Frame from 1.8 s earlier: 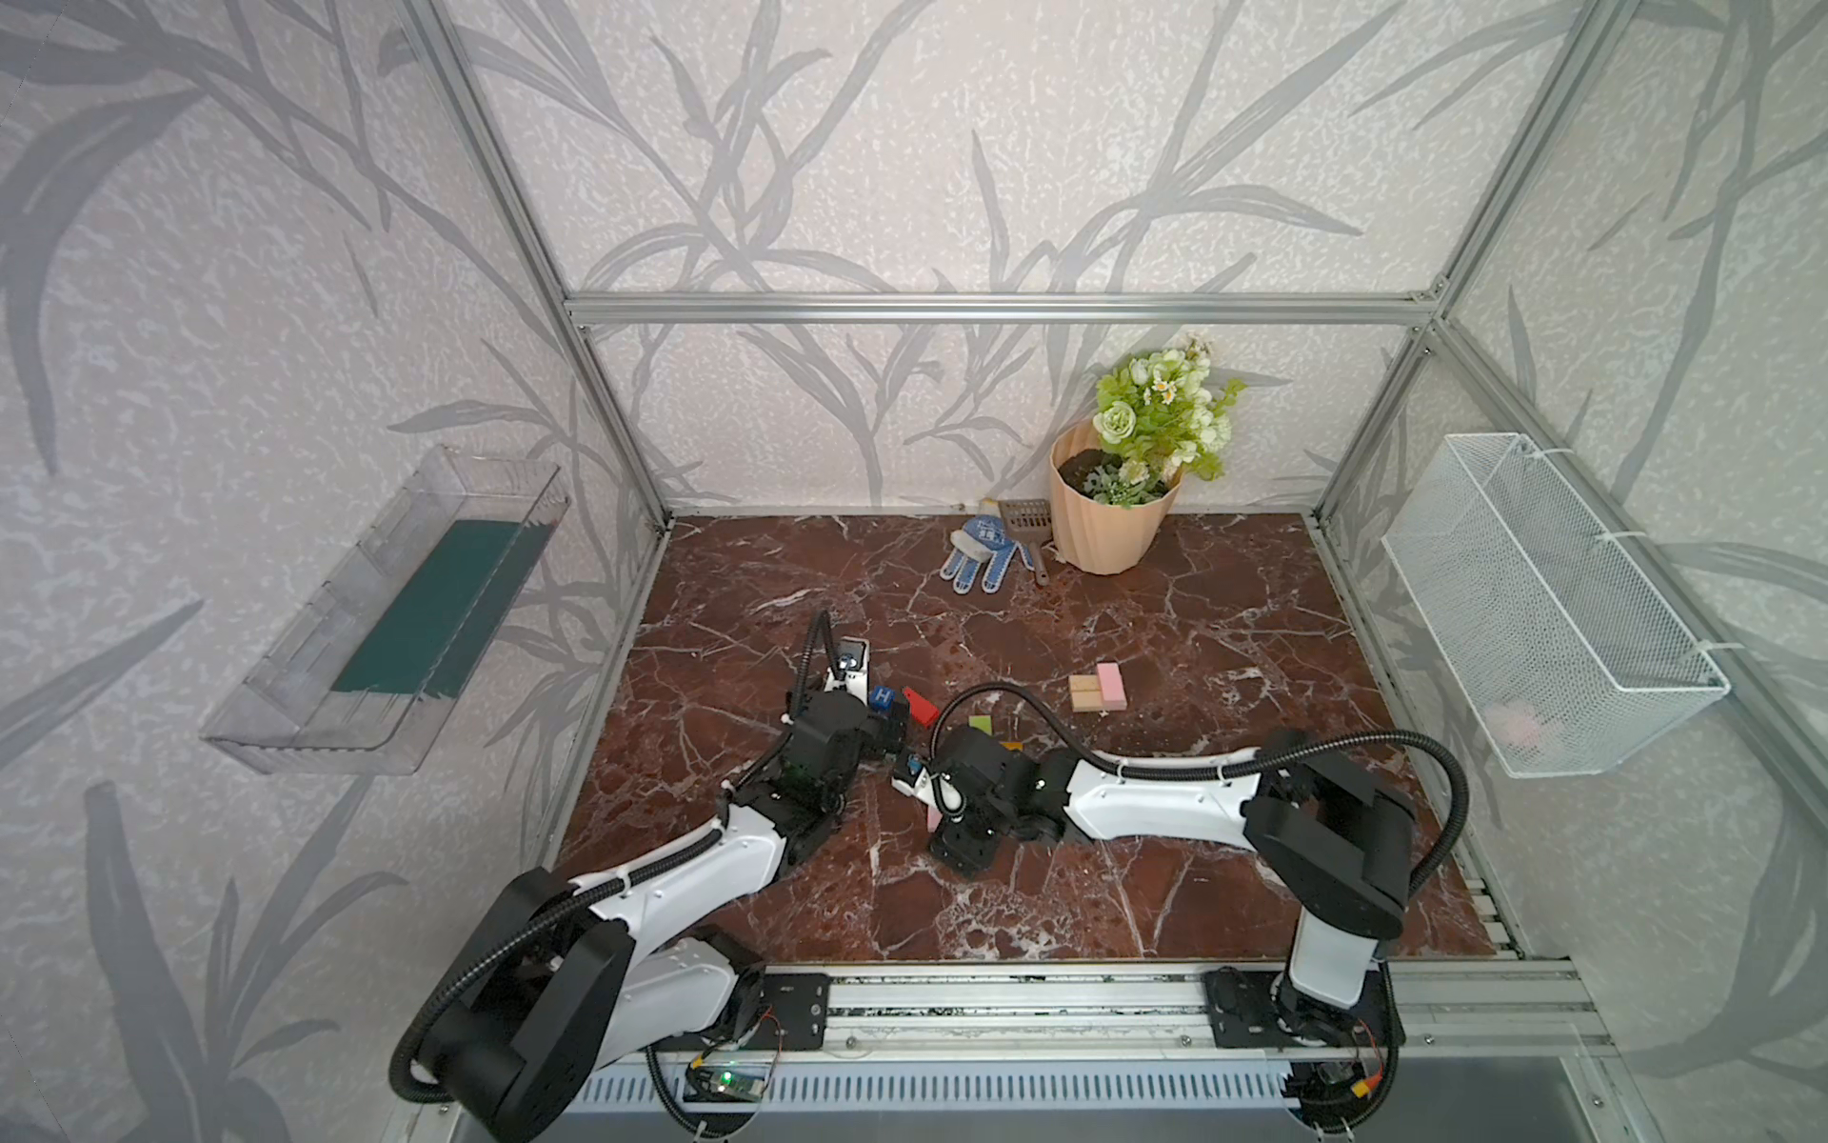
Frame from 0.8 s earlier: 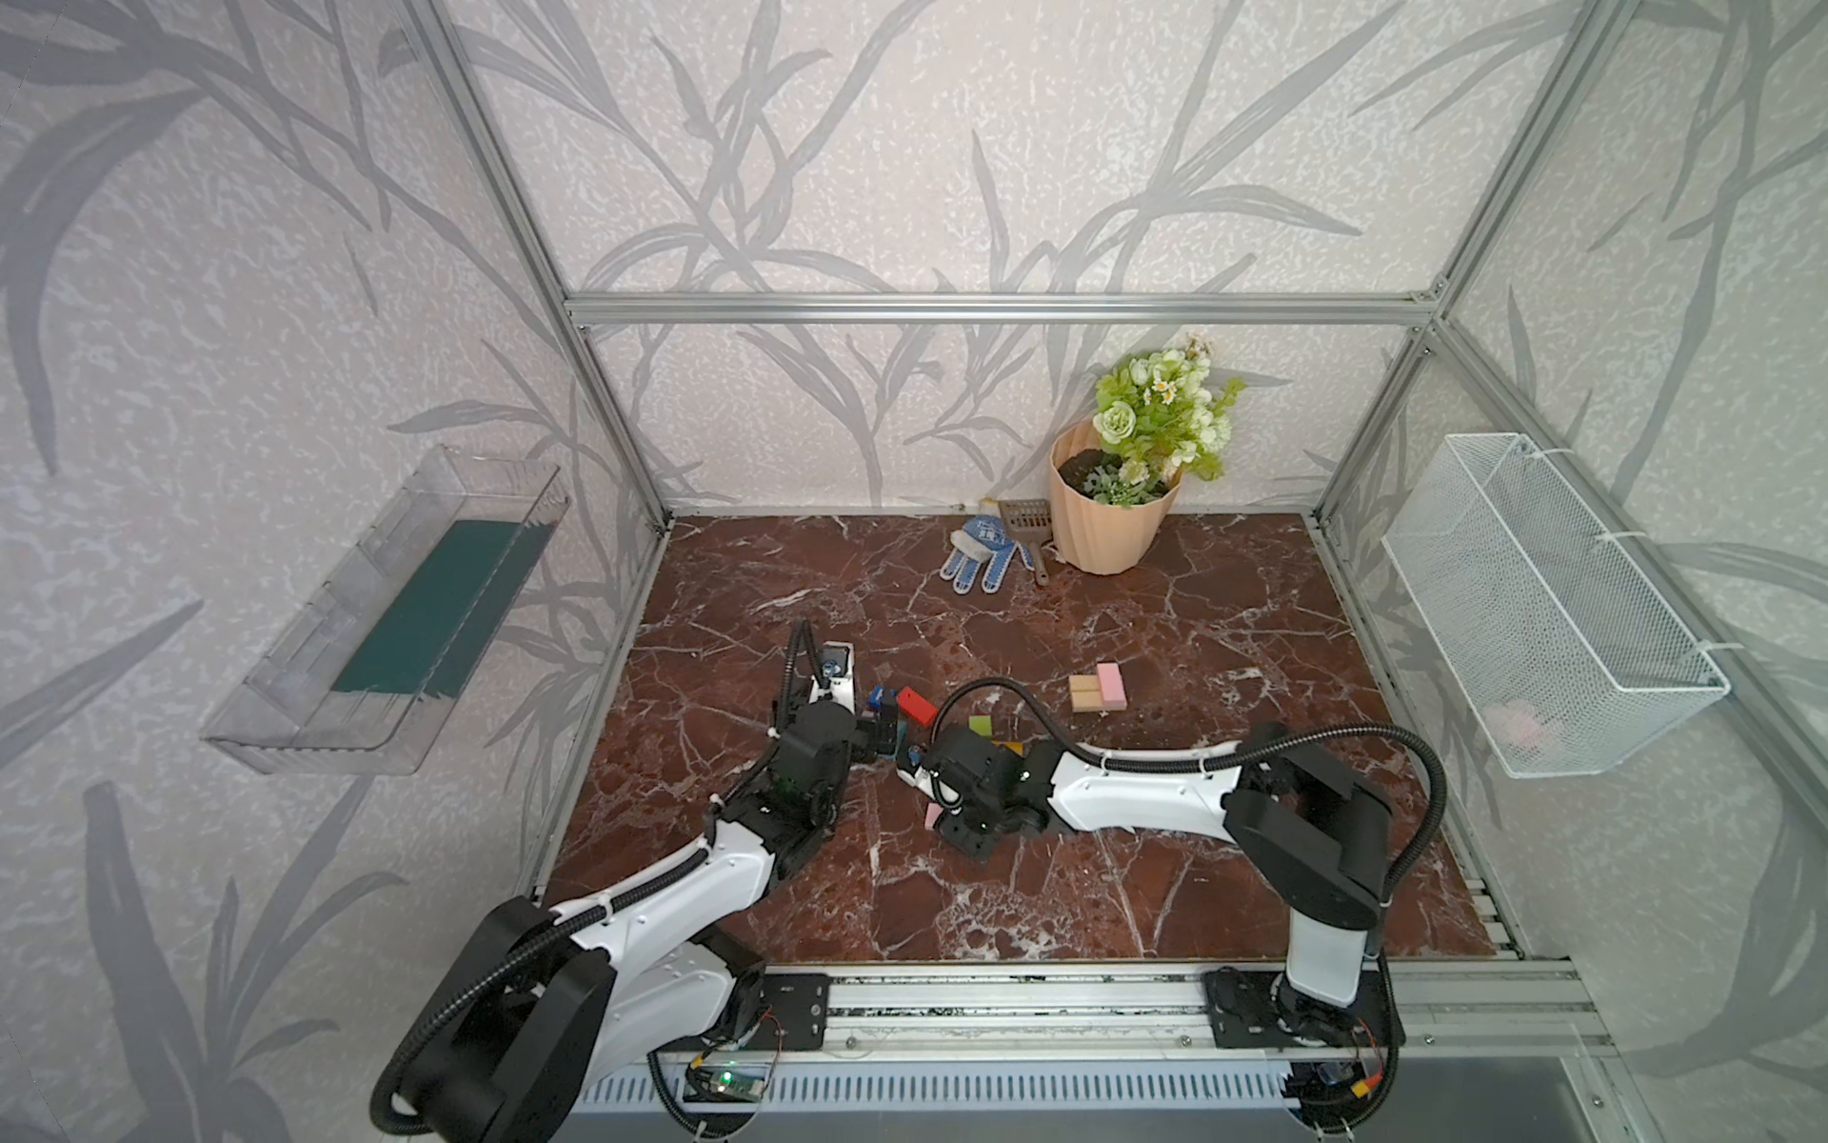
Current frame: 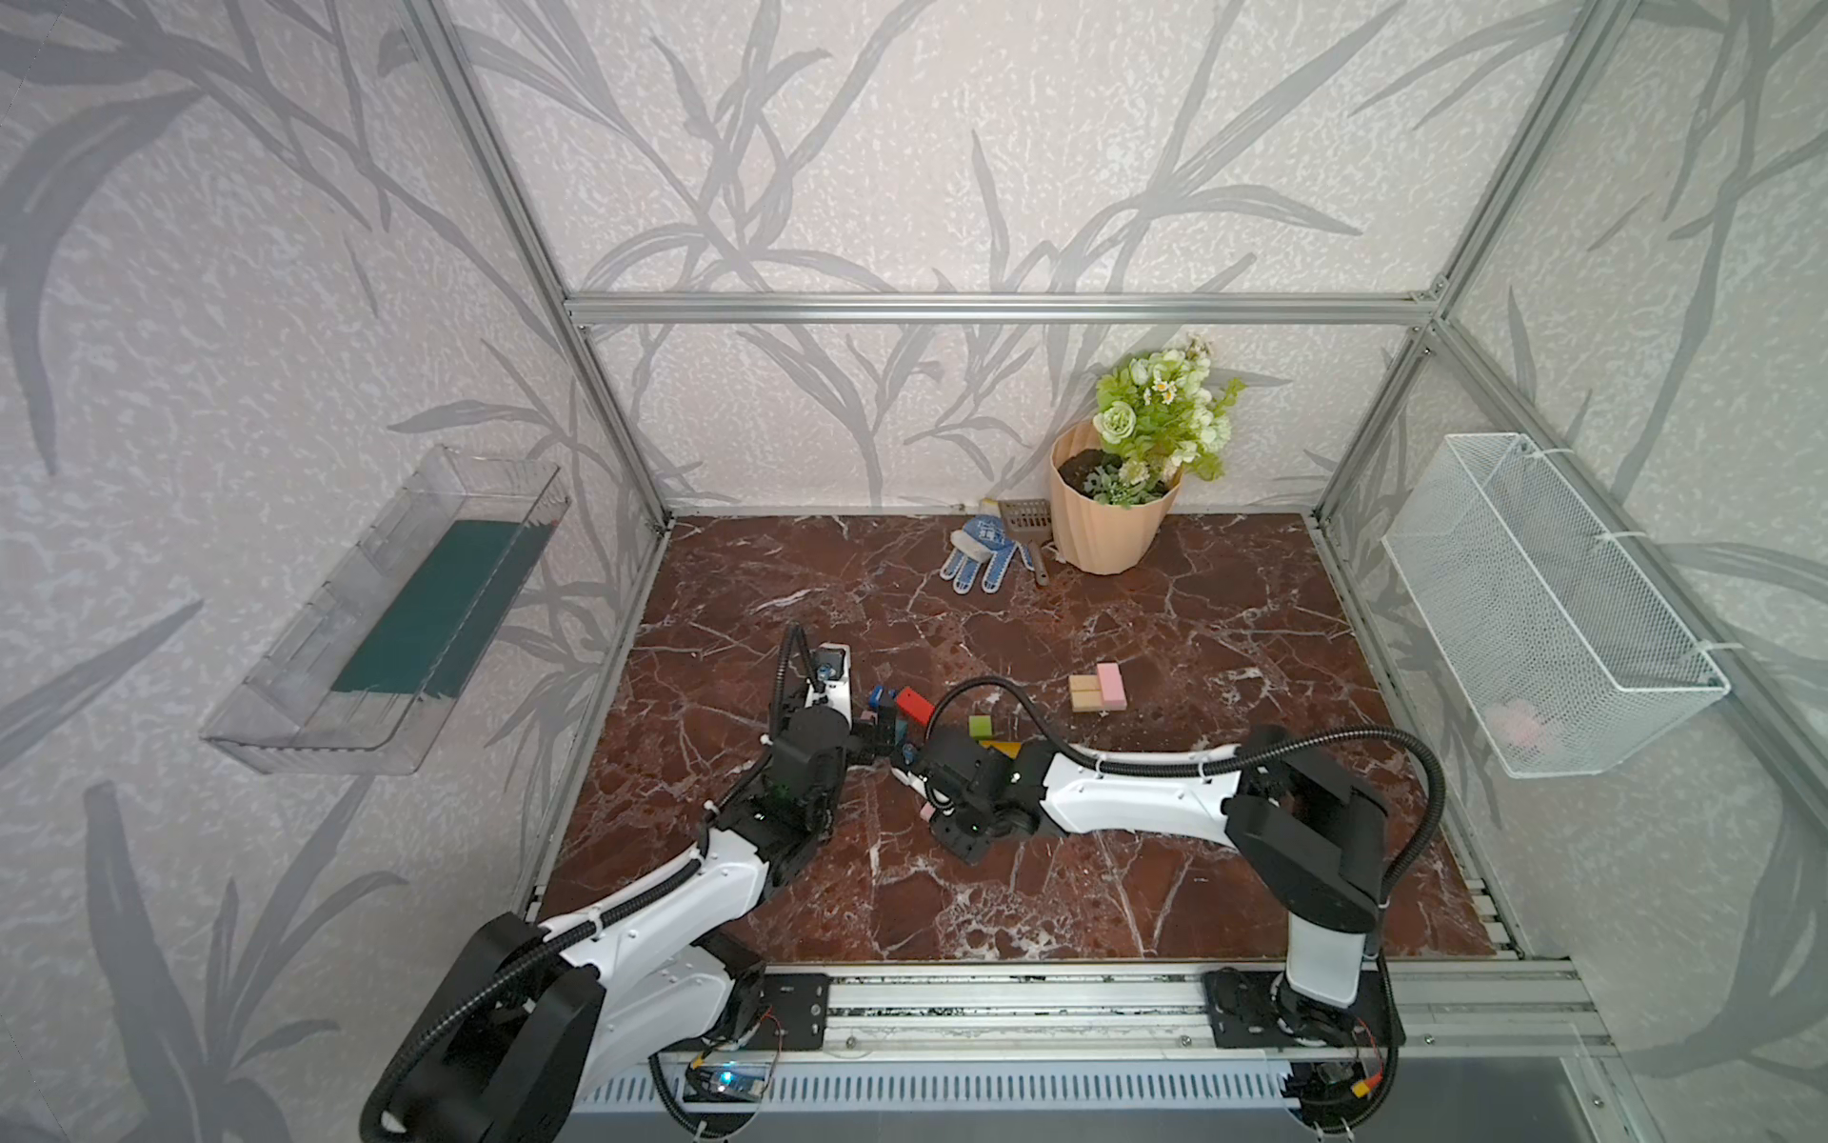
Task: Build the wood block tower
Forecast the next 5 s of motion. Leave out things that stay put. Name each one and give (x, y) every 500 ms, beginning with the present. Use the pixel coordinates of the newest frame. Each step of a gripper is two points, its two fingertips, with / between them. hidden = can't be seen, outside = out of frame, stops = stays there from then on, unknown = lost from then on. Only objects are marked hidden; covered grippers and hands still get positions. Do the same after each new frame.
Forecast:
pink rectangular block: (934, 814) hidden hidden hidden hidden hidden hidden hidden hidden (1100, 694) (1100, 694)
robot's right gripper: (943, 832)/(955, 814) (937, 839)/(956, 813) (960, 823)/(976, 809) (1006, 816)/(1024, 805) (1070, 725)/(1091, 721) (1069, 691)/(1089, 688) (1073, 690)/(1092, 687) (1075, 698)/(1096, 694) (1069, 698)/(1099, 693) (1069, 669)/(1132, 665) (1063, 688)/(1123, 684)

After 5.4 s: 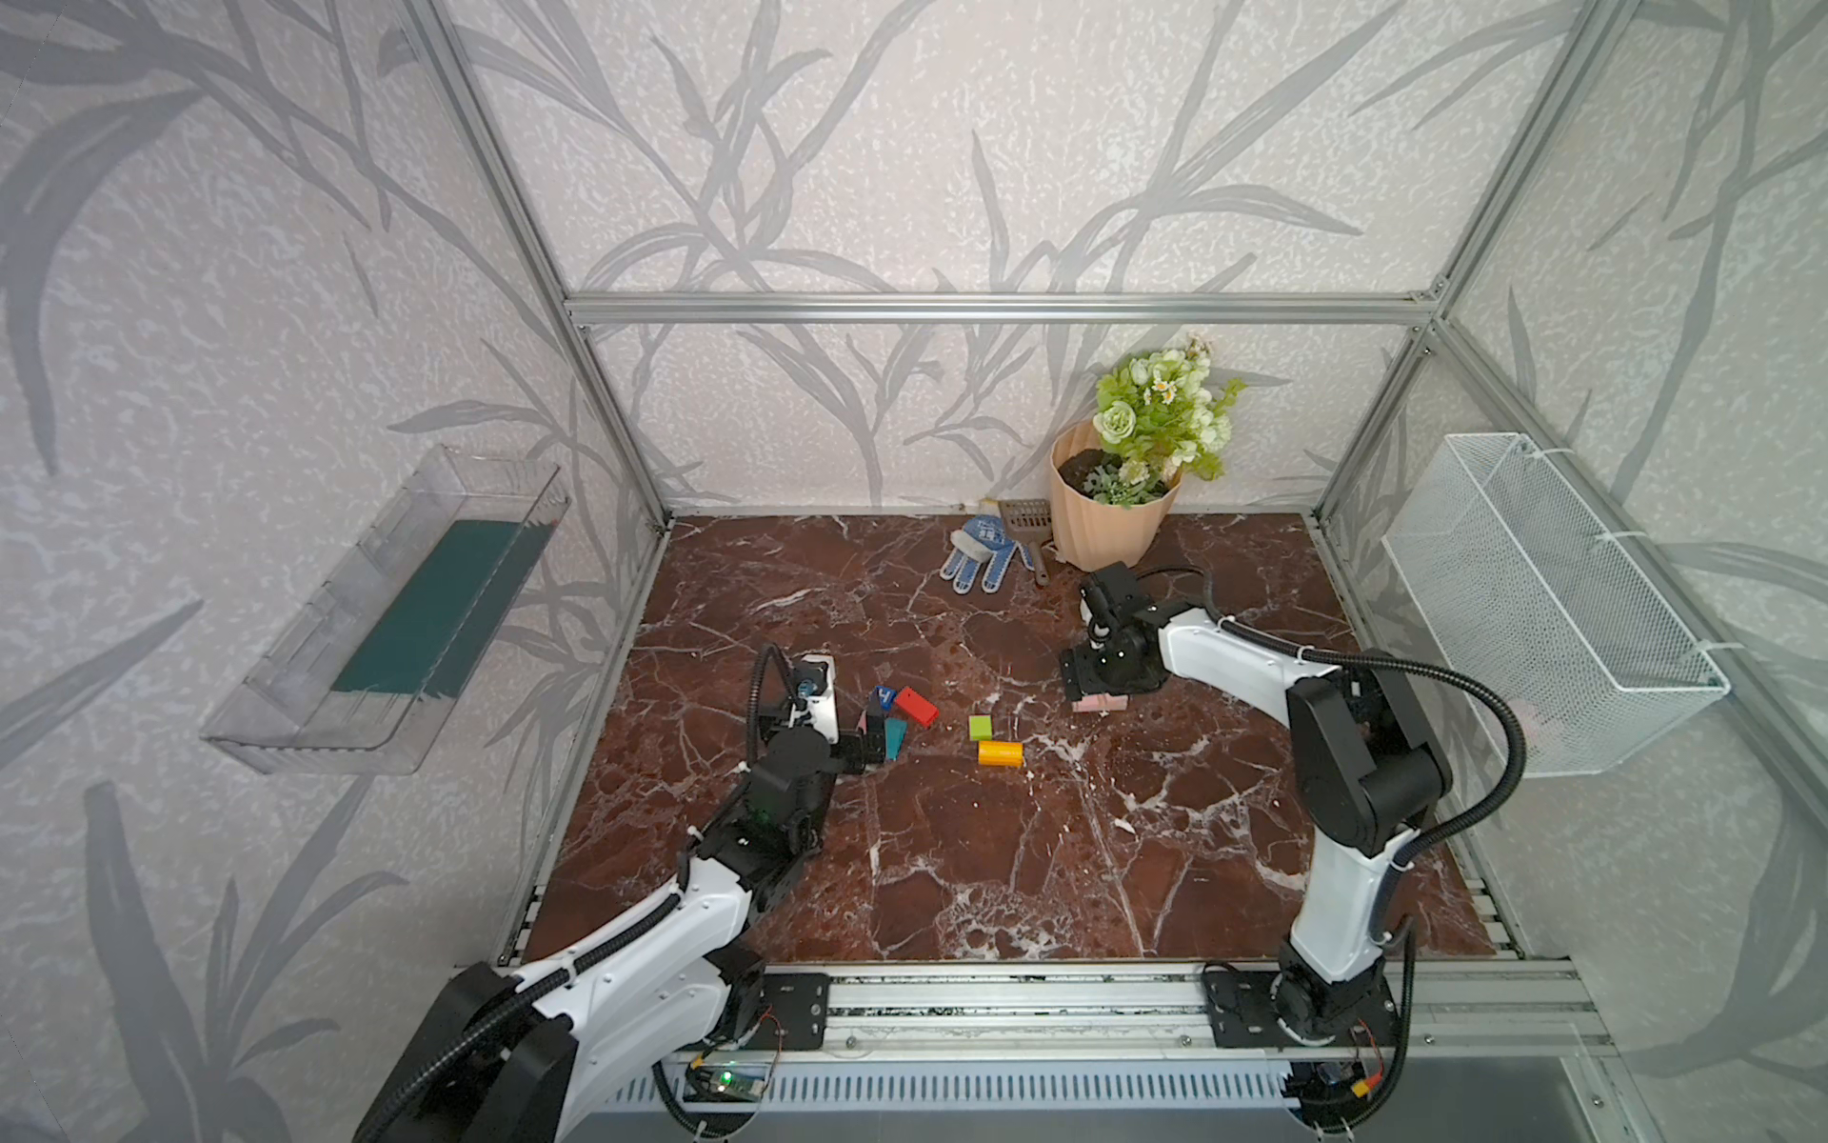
robot's right gripper: (1067, 687)/(1120, 683) (1075, 689)/(1121, 685) (1079, 689)/(1121, 686) (1080, 686)/(1120, 685) (1077, 687)/(1123, 686) (1076, 687)/(1124, 686) (1093, 711)/(1151, 708) (1091, 716)/(1141, 714) (1092, 712)/(1141, 710) (1089, 710)/(1140, 708) (1074, 683)/(1126, 682)

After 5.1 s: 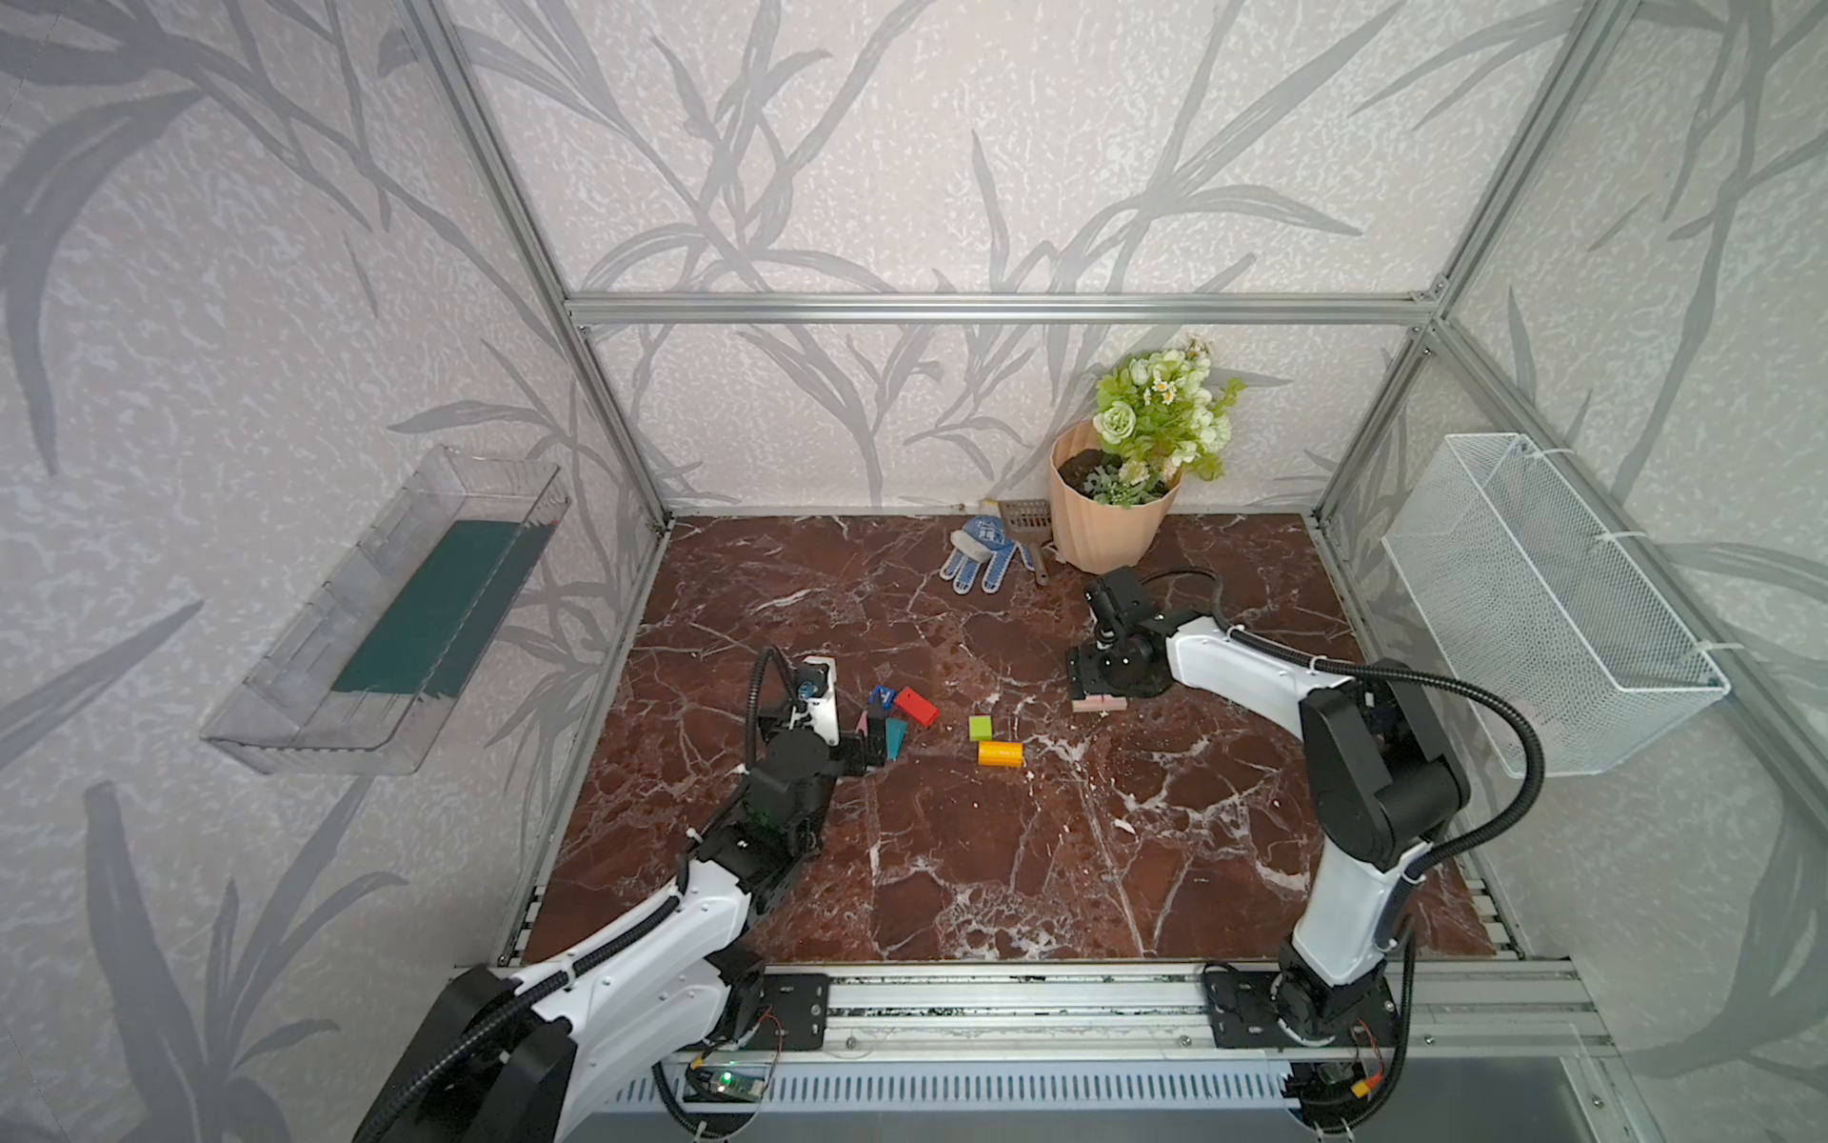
robot's right gripper: (1072, 682)/(1125, 681) (1079, 685)/(1123, 684) (1080, 690)/(1123, 688) (1079, 692)/(1118, 690) (1078, 692)/(1118, 690) (1077, 692)/(1119, 690) (1076, 693)/(1126, 690) (1034, 708)/(1090, 684) (1002, 773)/(1053, 725) (972, 779)/(1014, 739) (973, 787)/(1013, 748)

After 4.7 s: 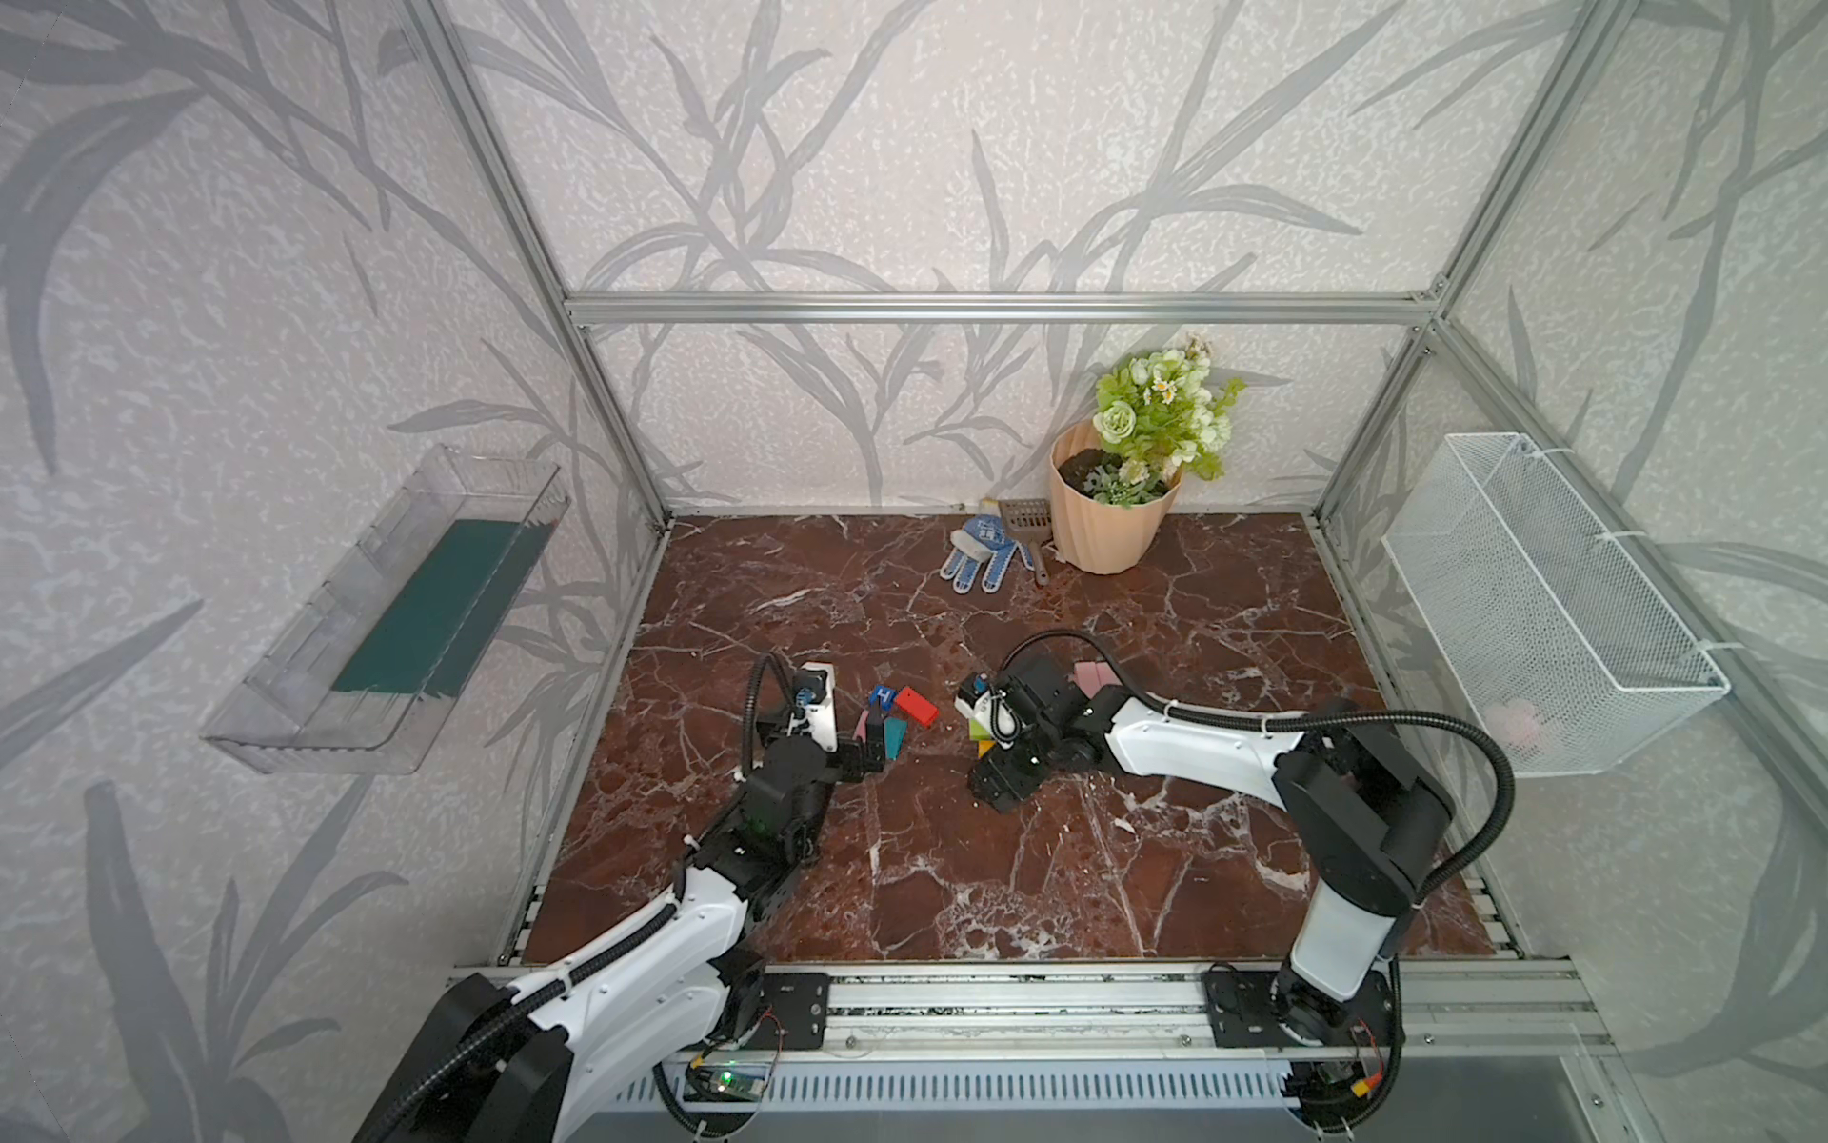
robot's right gripper: (971, 792)/(1010, 753) (976, 779)/(1017, 739) (981, 779)/(1015, 743) (992, 781)/(1022, 750) (1012, 761)/(1046, 734) (1010, 772)/(1053, 740) (980, 762)/(1027, 736) (981, 754)/(1027, 731) (981, 748)/(1017, 730) (993, 751)/(1028, 734) (1046, 693)/(1085, 683)

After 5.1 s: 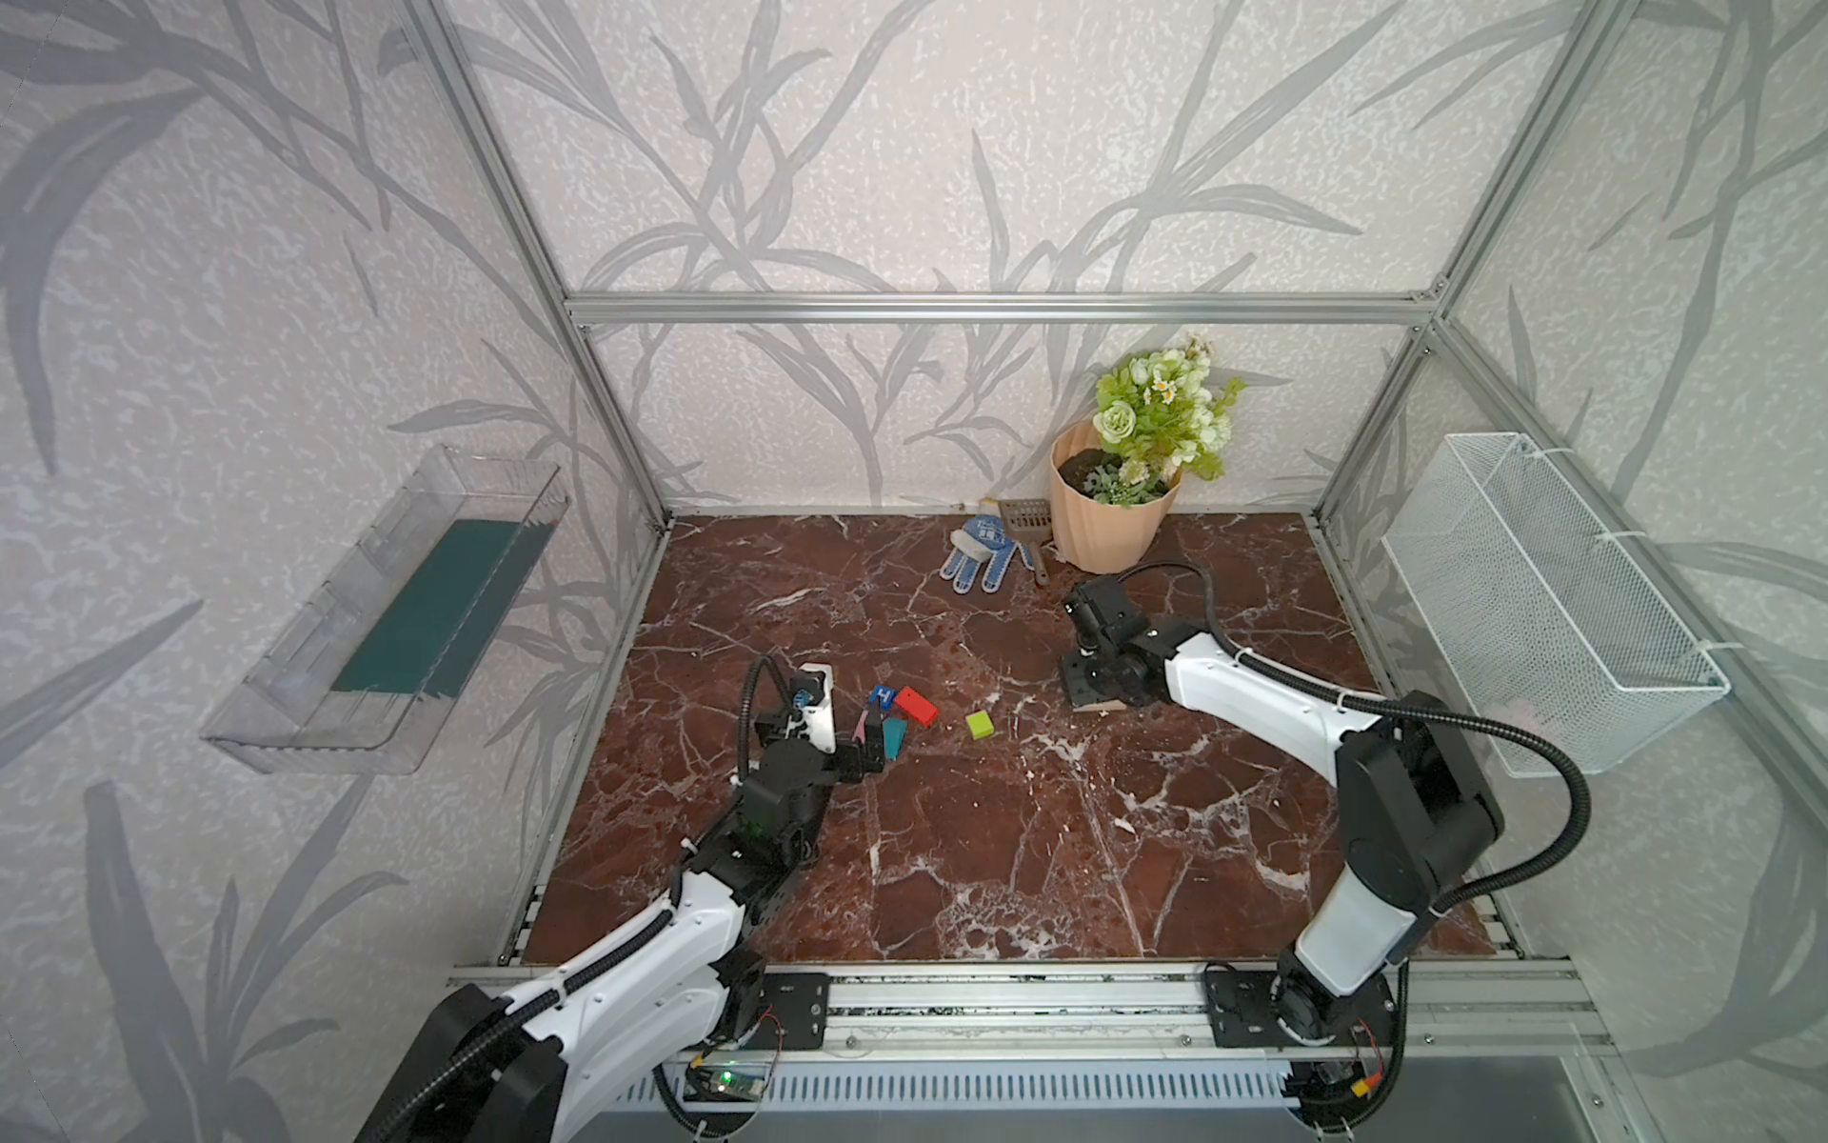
robot's left gripper: (798, 692)/(875, 699) (815, 689)/(889, 704) (860, 699)/(926, 731) (864, 700)/(930, 732) (865, 700)/(930, 733) (866, 701)/(930, 734) (870, 699)/(934, 732) (883, 697)/(945, 734) (857, 693)/(926, 717) (816, 742)/(888, 758) (814, 746)/(884, 760)
robot's right gripper: (1066, 684)/(1105, 677) (1076, 671)/(1115, 667) (1077, 669)/(1115, 665) (1076, 672)/(1113, 668) (1079, 670)/(1116, 667) (1078, 669)/(1116, 666) (1077, 669)/(1115, 667) (1075, 672)/(1120, 669) (1080, 651)/(1128, 648) (937, 736)/(978, 693) (909, 722)/(944, 693)

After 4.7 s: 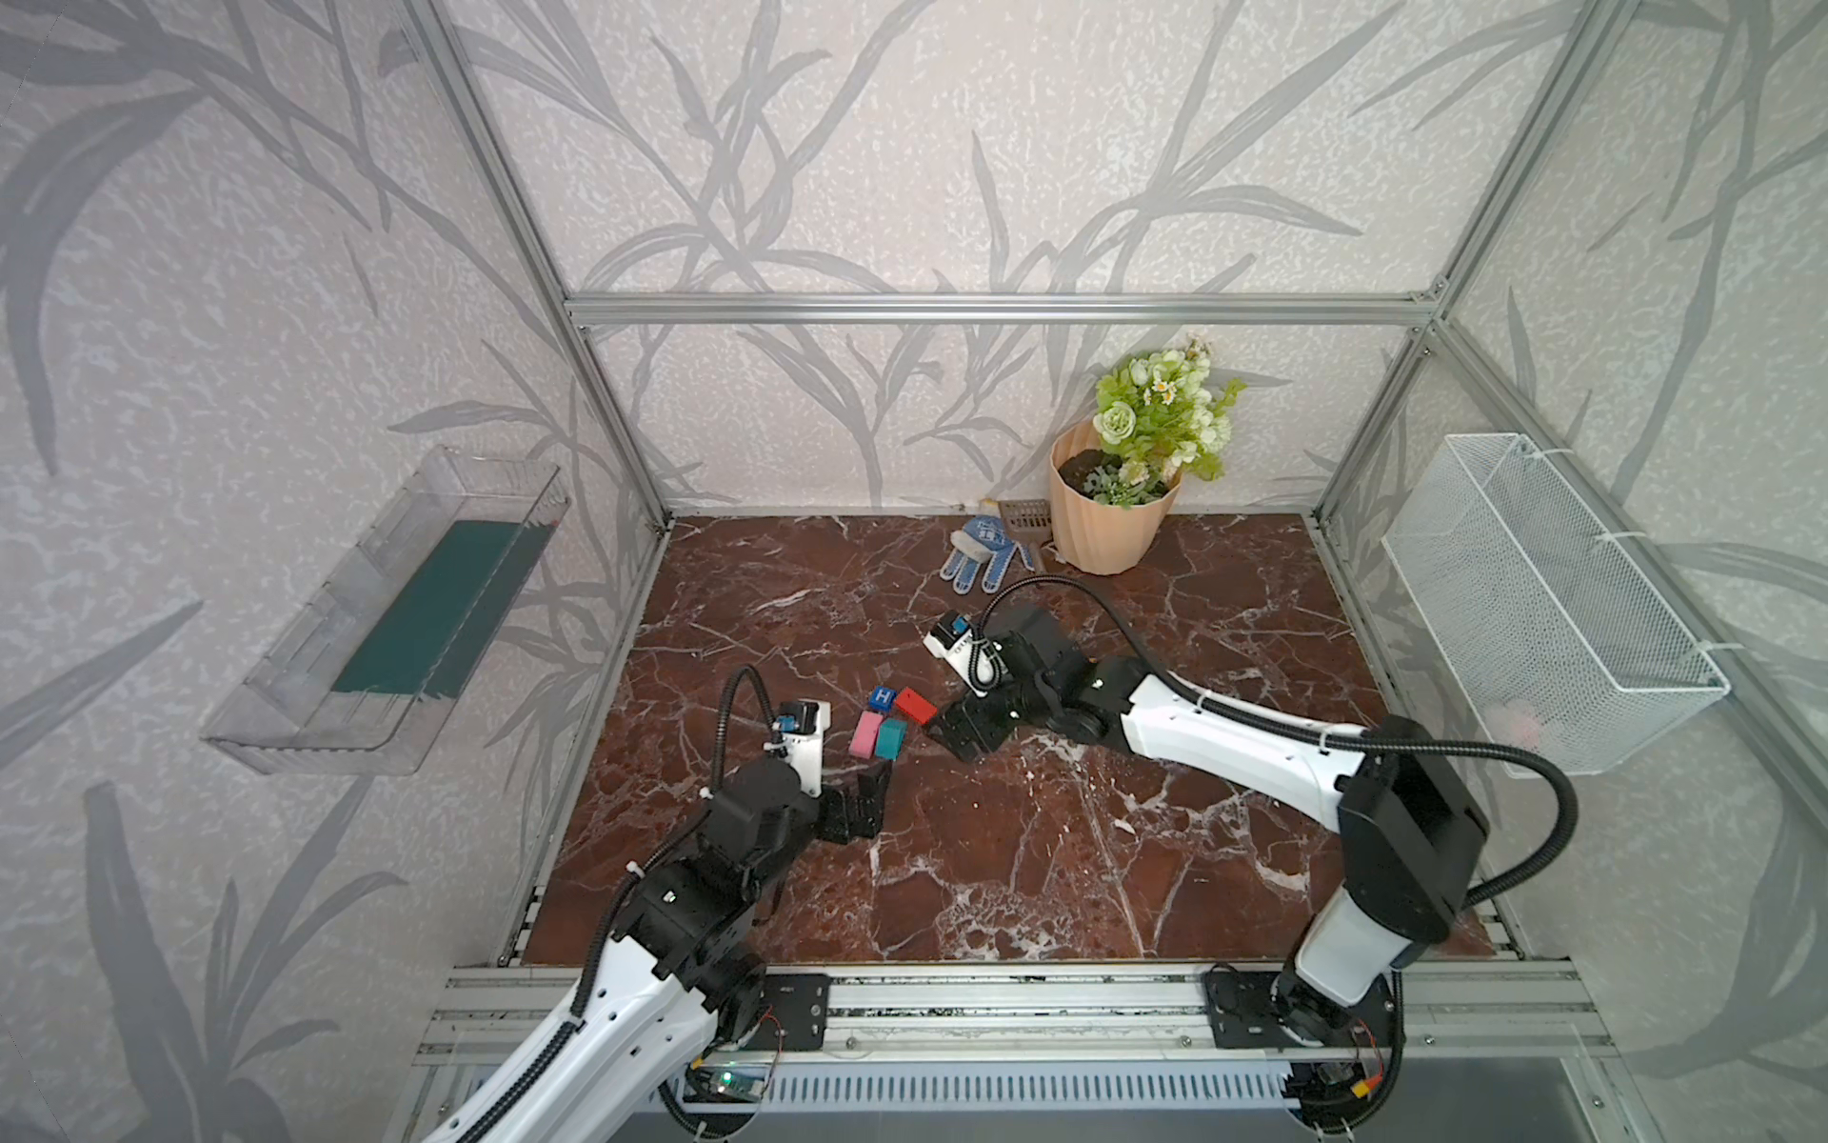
robot's right gripper: (924, 732)/(964, 691) (907, 728)/(941, 700) (908, 726)/(941, 700) (906, 725)/(936, 702) (909, 723)/(934, 705) (925, 726)/(946, 710) (925, 711)/(950, 693) (906, 715)/(933, 695) (906, 718)/(929, 702) (912, 718)/(928, 706) (1001, 715)/(1018, 705)

